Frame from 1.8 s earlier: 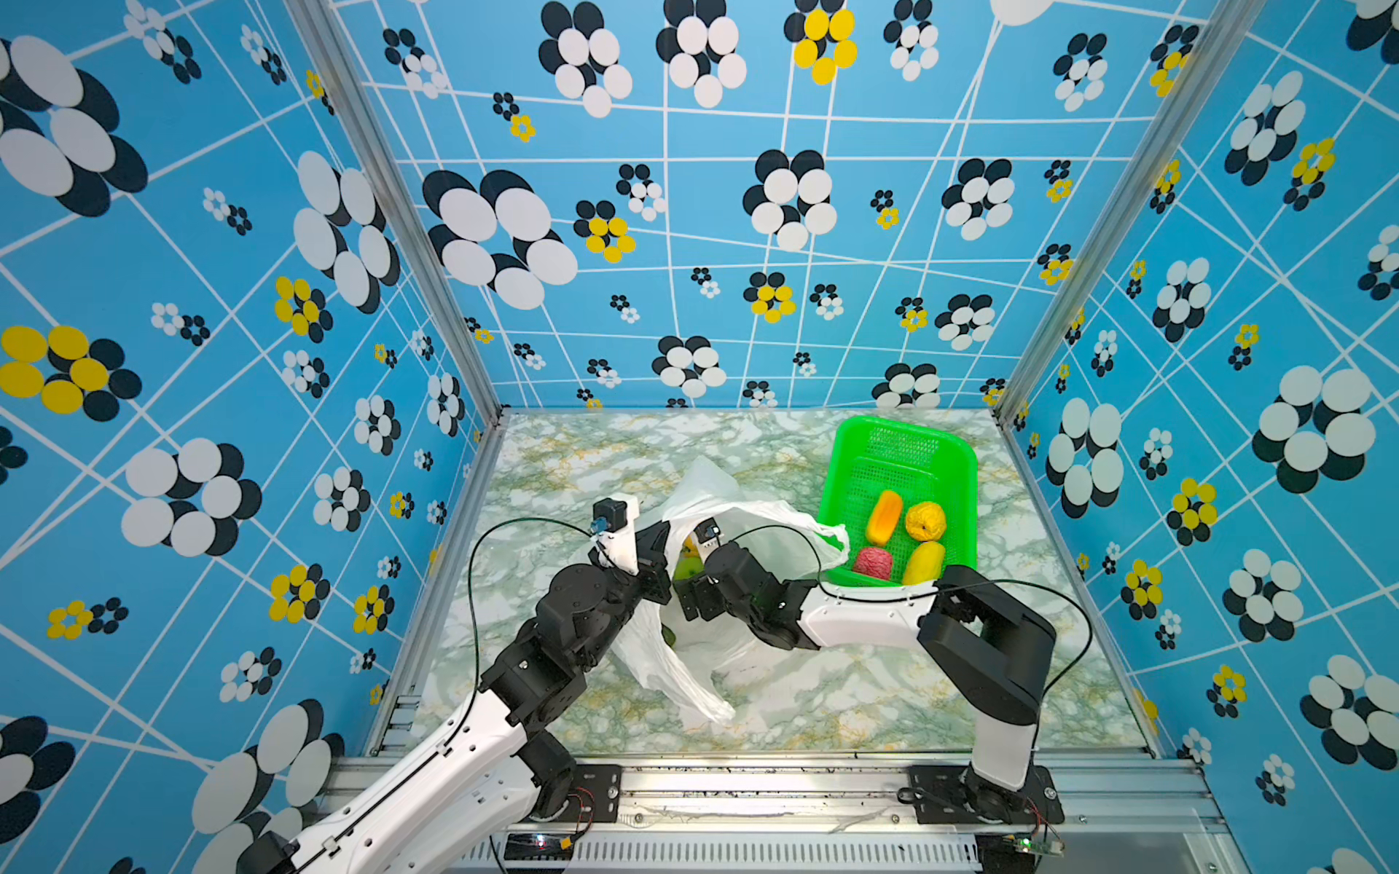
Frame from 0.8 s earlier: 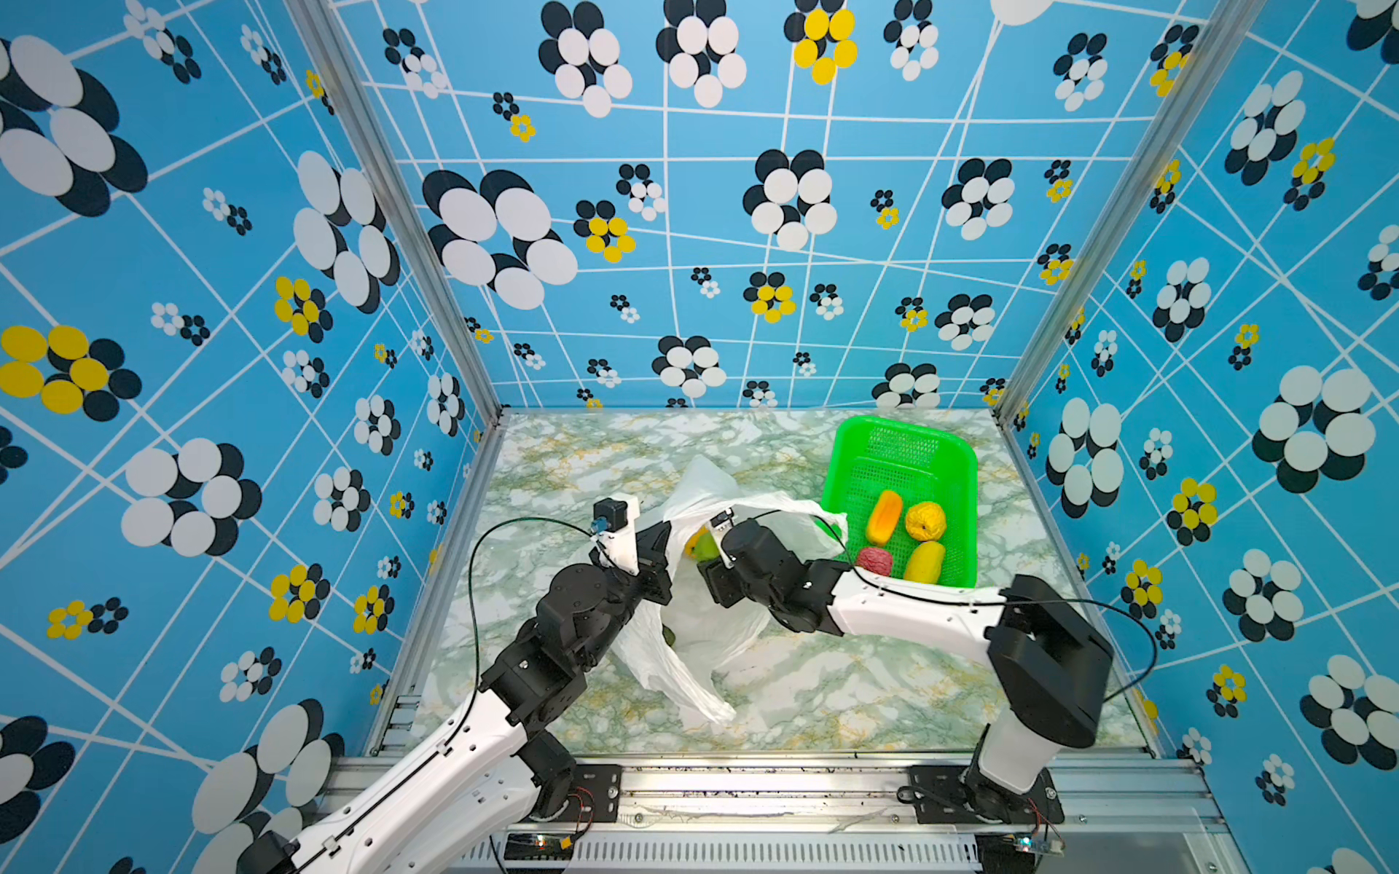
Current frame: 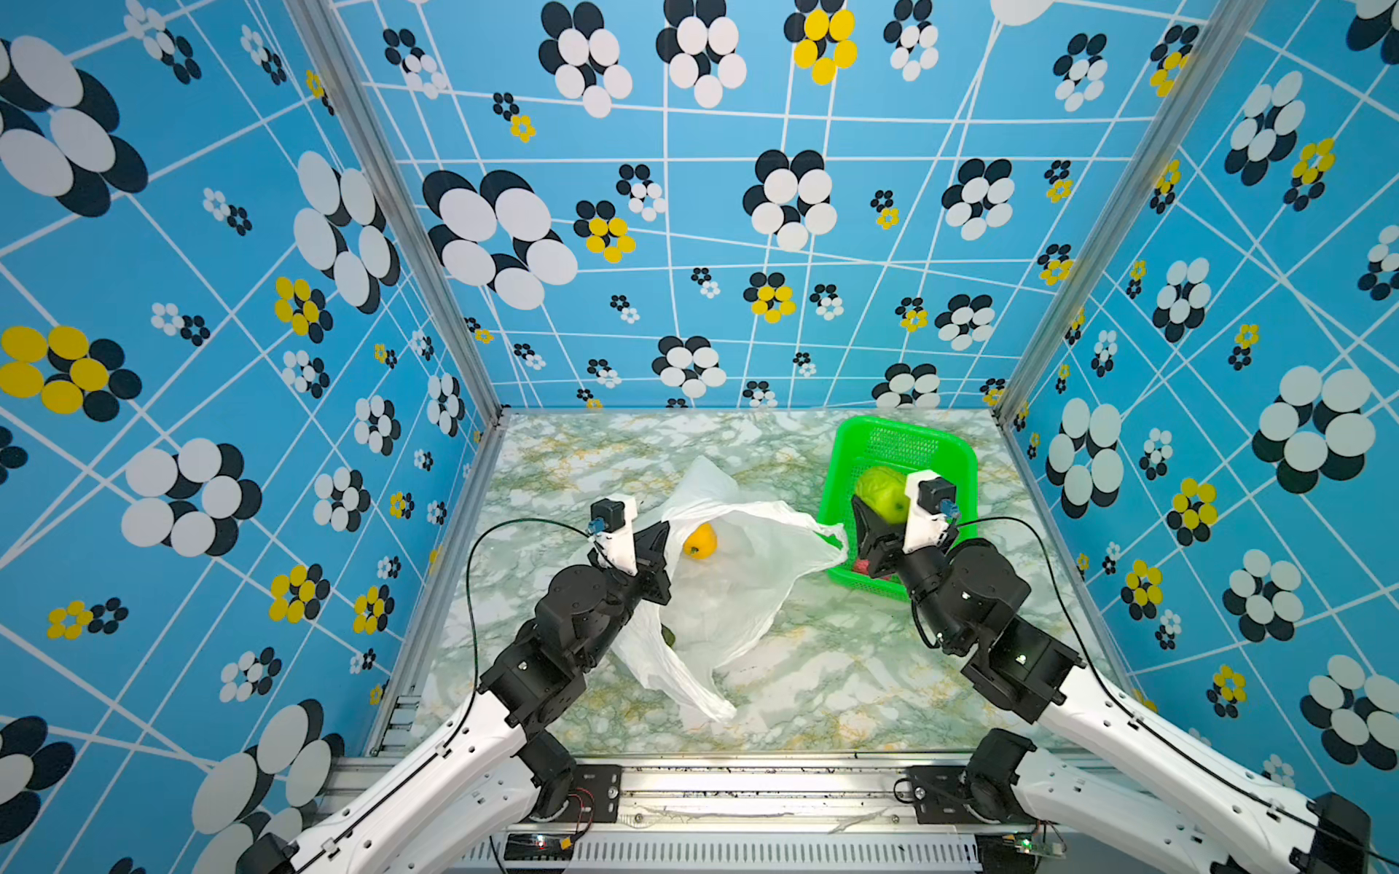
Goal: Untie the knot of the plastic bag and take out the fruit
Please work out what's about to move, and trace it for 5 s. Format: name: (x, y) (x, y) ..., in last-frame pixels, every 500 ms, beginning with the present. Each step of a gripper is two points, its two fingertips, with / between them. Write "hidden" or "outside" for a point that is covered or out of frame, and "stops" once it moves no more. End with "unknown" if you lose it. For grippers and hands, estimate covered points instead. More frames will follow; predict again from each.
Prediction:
green apple: (881, 494) (869, 495) (858, 506) (853, 525) stops
robot's right gripper: (855, 498)/(892, 489) (868, 489)/(900, 491) (834, 513)/(862, 515) (832, 519)/(871, 523) (876, 491)/(921, 500) (879, 497)/(907, 497) (725, 612)/(738, 575) (699, 618)/(710, 588) (692, 603)/(712, 572) (677, 579)/(716, 560) (676, 534)/(721, 523)

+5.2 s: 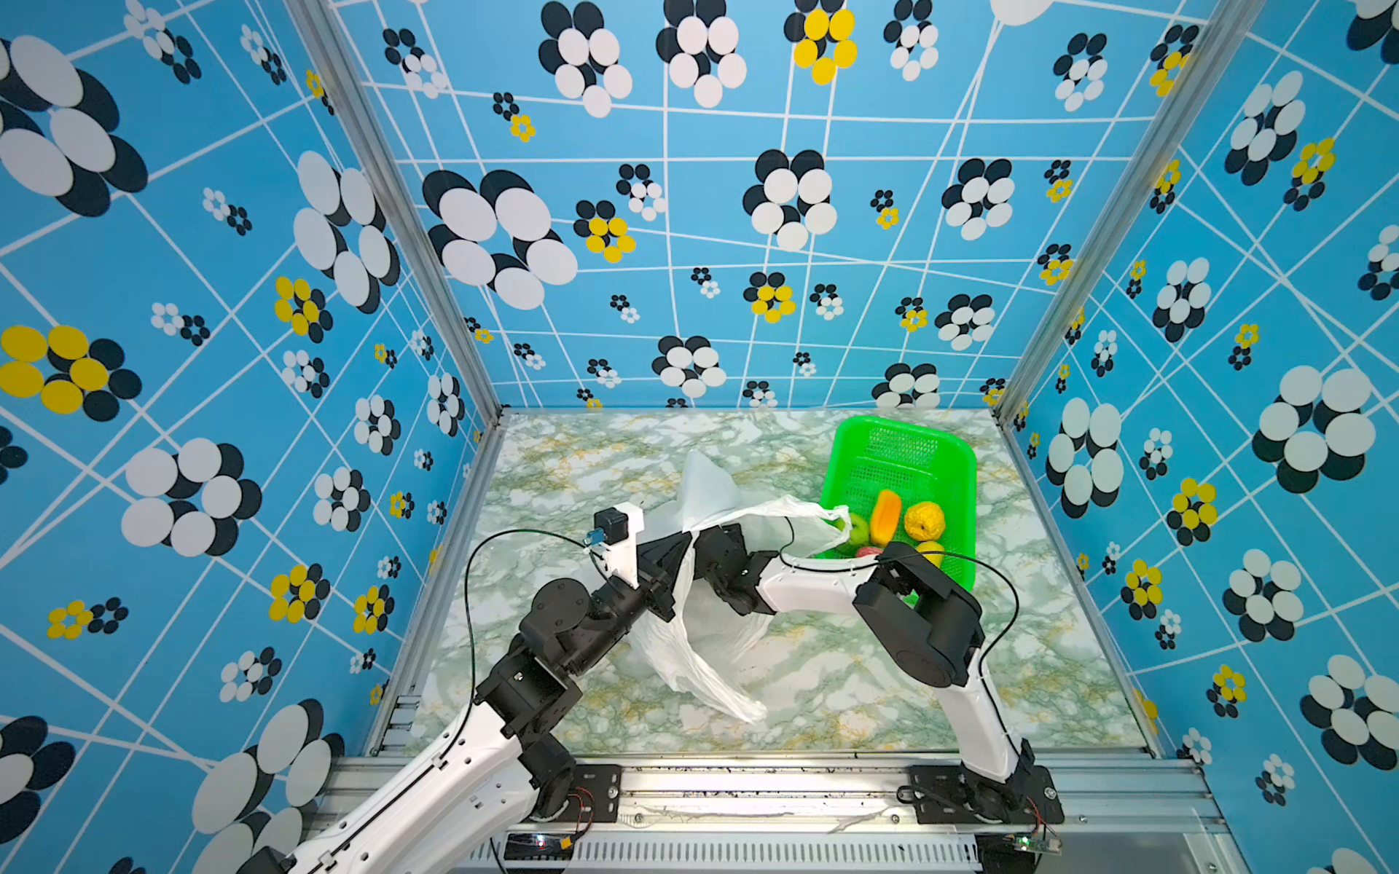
small orange mango: hidden hidden hidden (745, 557) (785, 544) (749, 568) (827, 550) (941, 512) (921, 528) (905, 546) (898, 548)
green and orange papaya: hidden hidden hidden (662, 627) (686, 614) stops
robot's right gripper: (675, 542)/(718, 530) (677, 526)/(709, 514) (683, 540)/(708, 528) (725, 555)/(751, 544) (765, 534)/(793, 524) (703, 595)/(728, 580) (807, 526)/(836, 514) (937, 492)/(968, 503) (909, 524)/(935, 537) (904, 512)/(943, 534) (909, 494)/(931, 501)

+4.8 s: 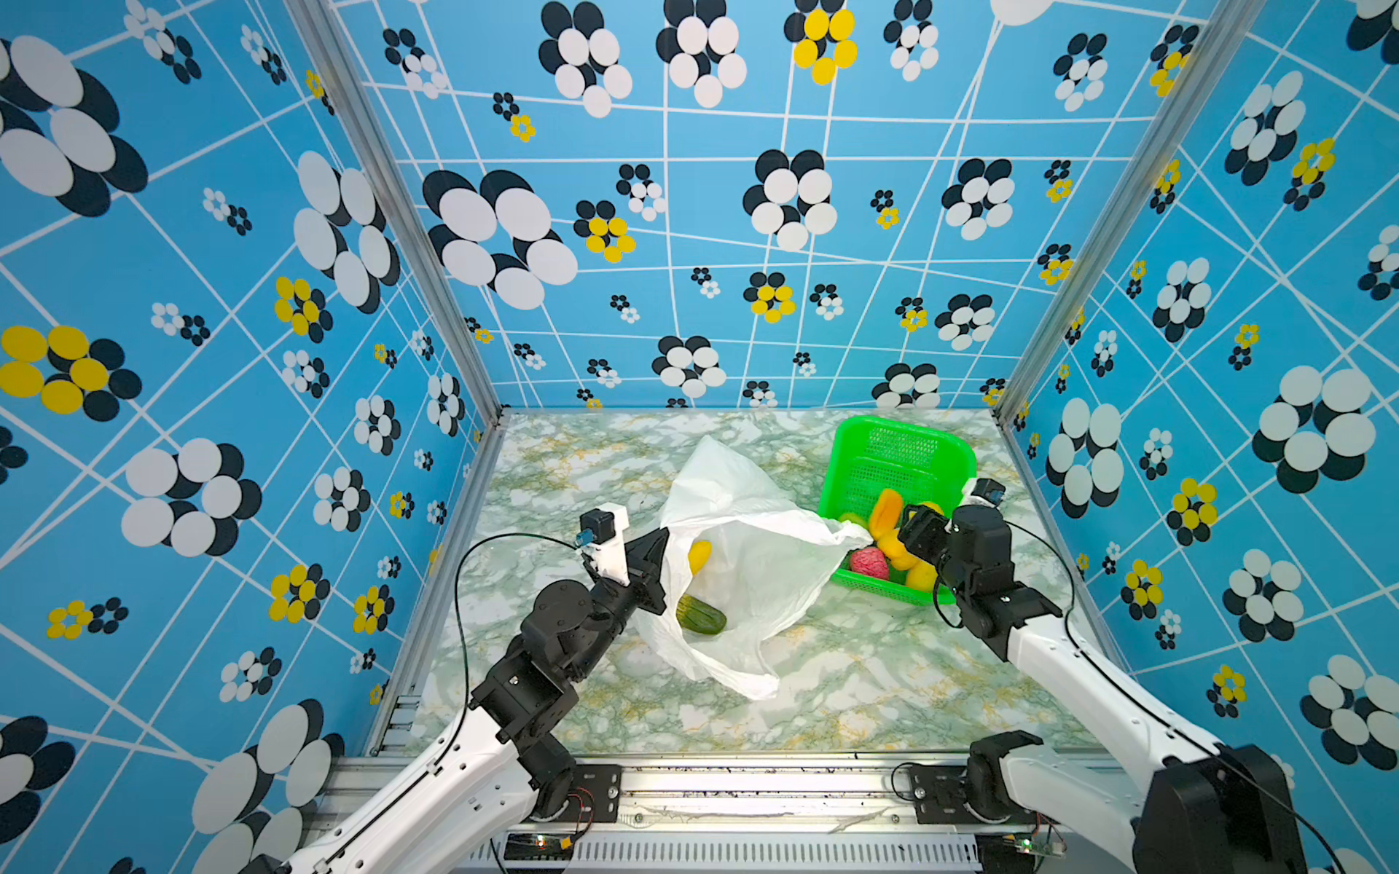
green and orange papaya: (693, 612) (693, 612) (693, 612) (693, 612) (691, 612) (691, 612) (692, 609) (702, 600) (724, 575) (759, 556) (778, 551)
robot's right gripper: (908, 508)/(939, 525) (831, 527)/(848, 512) (705, 595)/(716, 576) (699, 586)/(723, 569) (684, 604)/(714, 587) (672, 633)/(701, 611) (686, 629)/(707, 614) (707, 623)/(721, 613) (731, 600)/(745, 591) (758, 580)/(771, 571) (789, 573)/(802, 563)

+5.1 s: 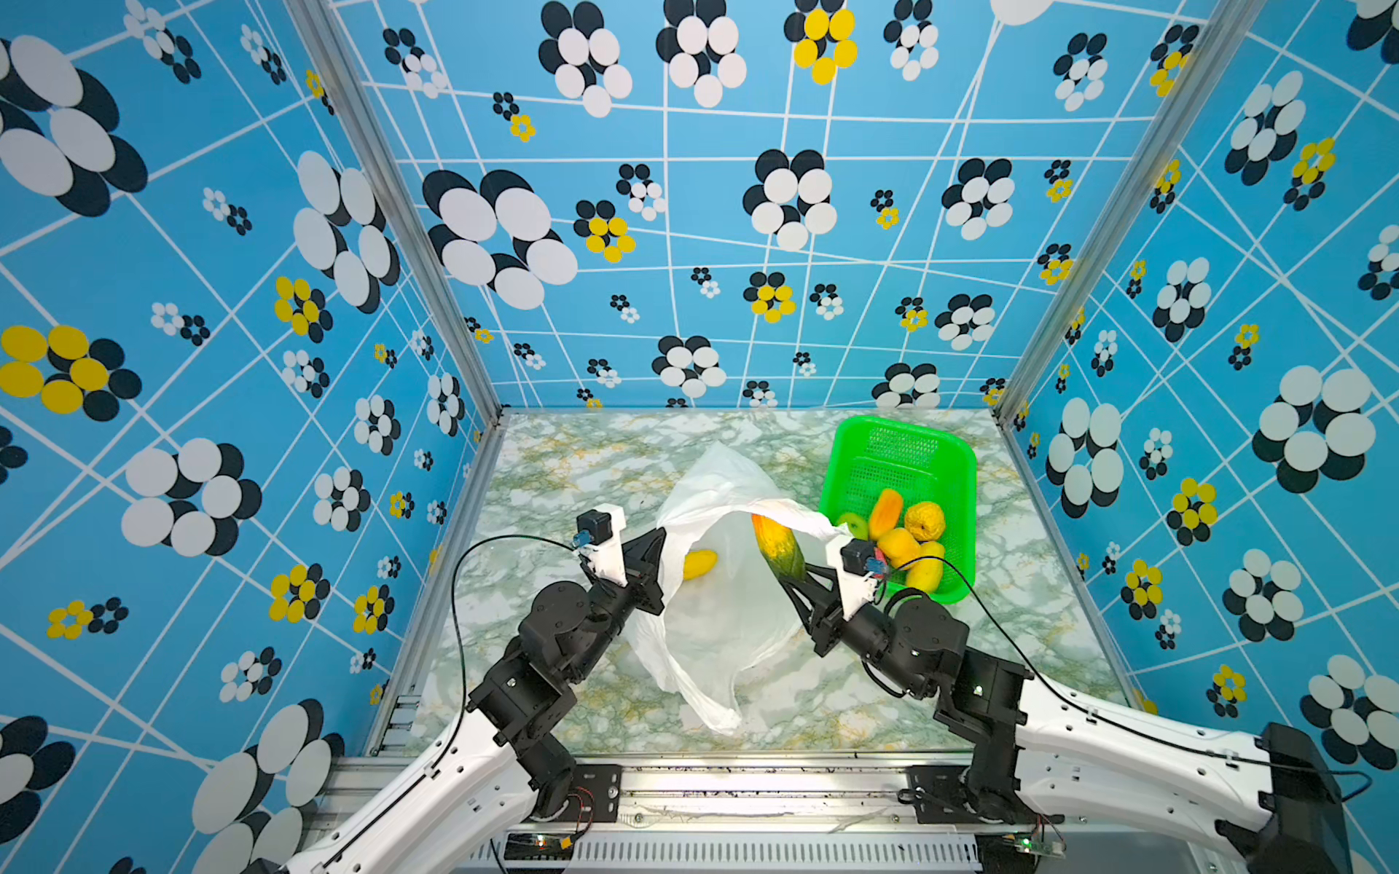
green and orange papaya: (780, 551) (752, 561) (830, 523) (887, 502) (872, 502) (856, 493) stops
robot's left gripper: (663, 530)/(663, 530) (663, 530)/(663, 530) (663, 530)/(663, 530) (663, 530)/(663, 530) (663, 530)/(663, 530) (662, 530)/(662, 530) (661, 530)/(662, 530) (664, 531)/(665, 531) (673, 536)/(673, 536) (701, 545)/(701, 545) (700, 542)/(700, 542)
robot's right gripper: (780, 578)/(793, 568) (743, 621)/(751, 605) (873, 531)/(889, 529) (906, 523)/(921, 526) (859, 519)/(878, 522) (864, 519)/(891, 523) (890, 528)/(909, 522) (744, 629)/(755, 606) (697, 637)/(714, 621) (633, 650)/(665, 622) (659, 595)/(700, 573)

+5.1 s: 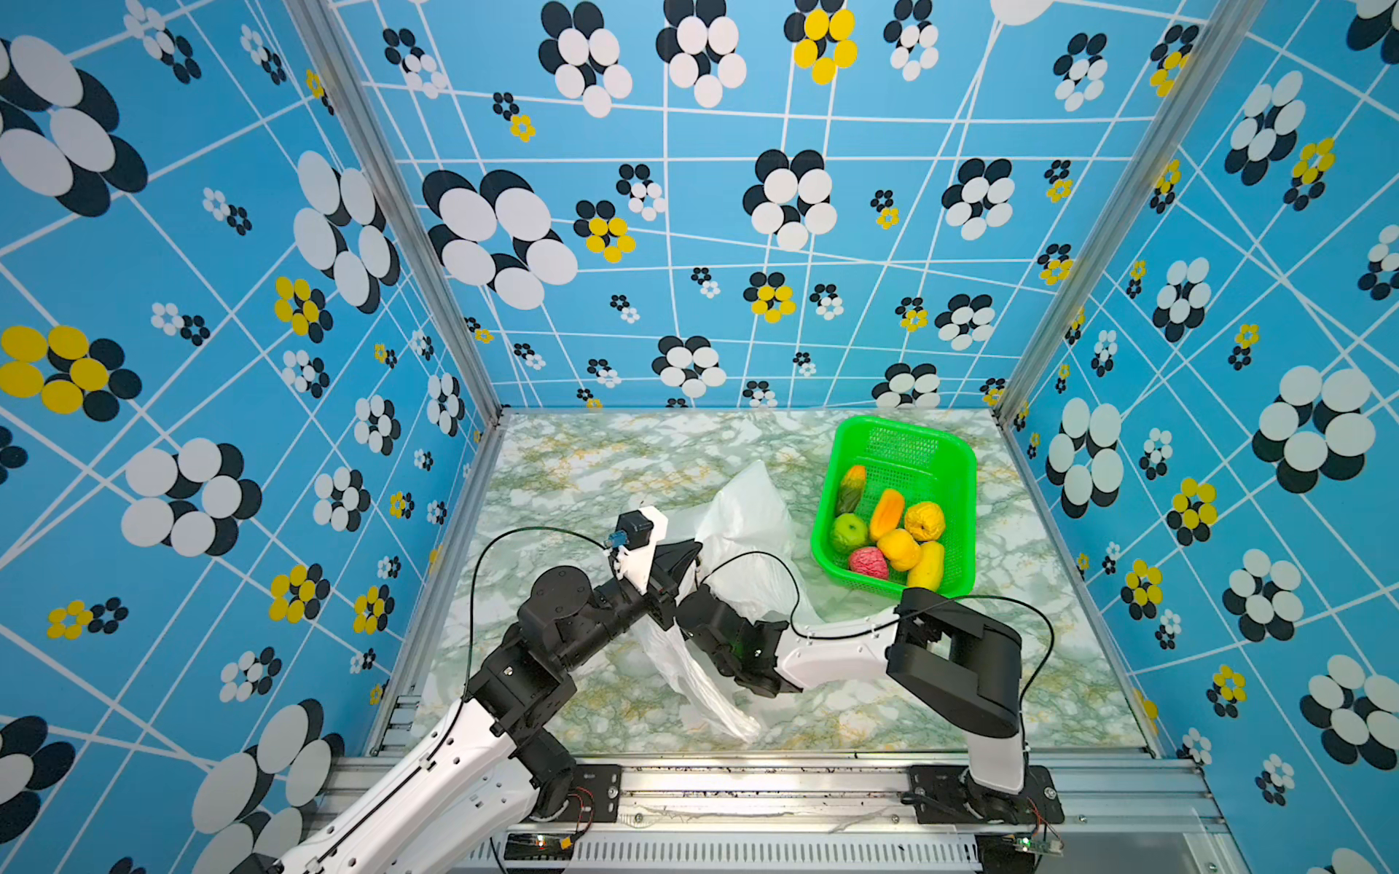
white plastic bag: (732, 599) (726, 590) (715, 592) (724, 601) (726, 603) (721, 605) (708, 599) (663, 527) (652, 491) stops
long yellow fruit: hidden hidden hidden (691, 634) (695, 638) (713, 638) (754, 634) (878, 537) (895, 498) (902, 476) (898, 472)
robot's left gripper: (701, 543)/(701, 543) (702, 550)/(702, 550) (688, 547)/(689, 548) (683, 544)/(683, 544) (681, 544)/(681, 544) (684, 553)/(684, 553) (672, 534)/(673, 534) (630, 407)/(630, 407) (629, 408)/(629, 408) (650, 428)/(650, 428) (661, 449)/(666, 450)
robot's right gripper: (656, 588)/(700, 567) (639, 555)/(690, 542) (666, 570)/(716, 558) (650, 605)/(687, 585) (658, 594)/(675, 585) (675, 590)/(690, 581) (730, 602)/(742, 590) (876, 496)/(893, 494) (906, 444)/(919, 449) (912, 445)/(924, 455) (900, 439)/(933, 467)

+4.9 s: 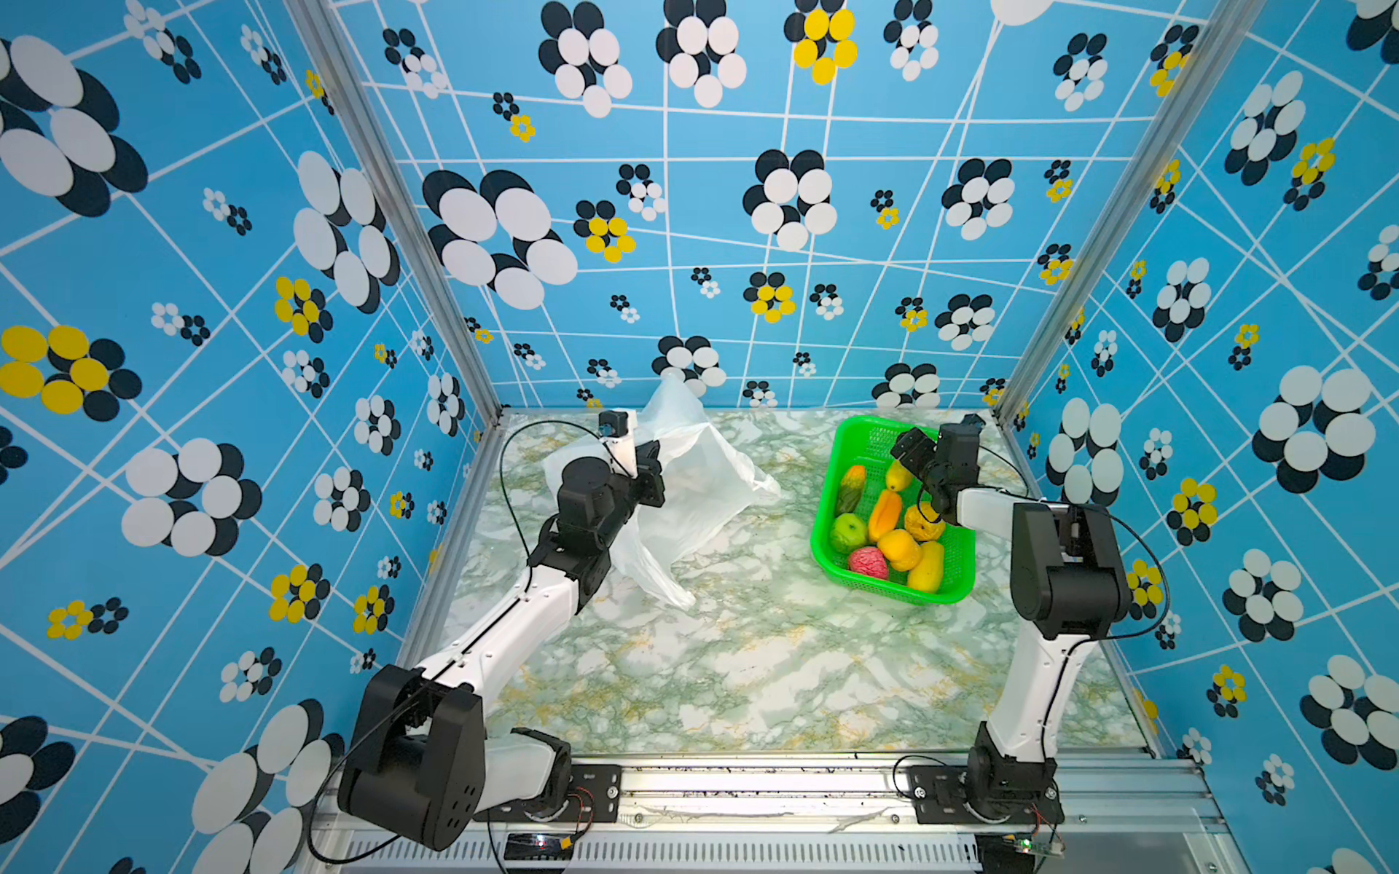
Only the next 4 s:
green plastic basket: (898, 507) (898, 507) (898, 507) (866, 498) (842, 492) stops
green apple: (850, 531) (850, 531) (850, 531) (819, 514) (794, 502) stops
small orange mango: (898, 548) (898, 548) (898, 548) (861, 536) (832, 529) stops
green and orange papaya: (850, 492) (850, 492) (850, 492) (832, 479) (815, 472) stops
long yellow fruit: (901, 472) (890, 474) (892, 474) (875, 466) (859, 463) stops
red fruit: (868, 564) (868, 564) (868, 564) (827, 547) (797, 534) stops
oblong orange fruit: (885, 516) (885, 516) (885, 516) (857, 503) (835, 496) stops
round yellow fruit: (925, 520) (925, 520) (925, 520) (893, 512) (870, 509) stops
yellow mango: (925, 566) (925, 566) (925, 566) (887, 557) (858, 549) stops
robot's left gripper: (658, 444)/(659, 444) (608, 467)/(662, 475) (461, 603)/(518, 564) (465, 603)/(519, 565) (495, 565)/(546, 537) (516, 538)/(569, 521) (541, 528)/(594, 520) stops
robot's right gripper: (901, 436)/(931, 462) (943, 423)/(984, 451) (1008, 525)/(1062, 565) (971, 543)/(1022, 572) (919, 529)/(973, 538) (920, 530)/(973, 538) (914, 522)/(966, 527) stops

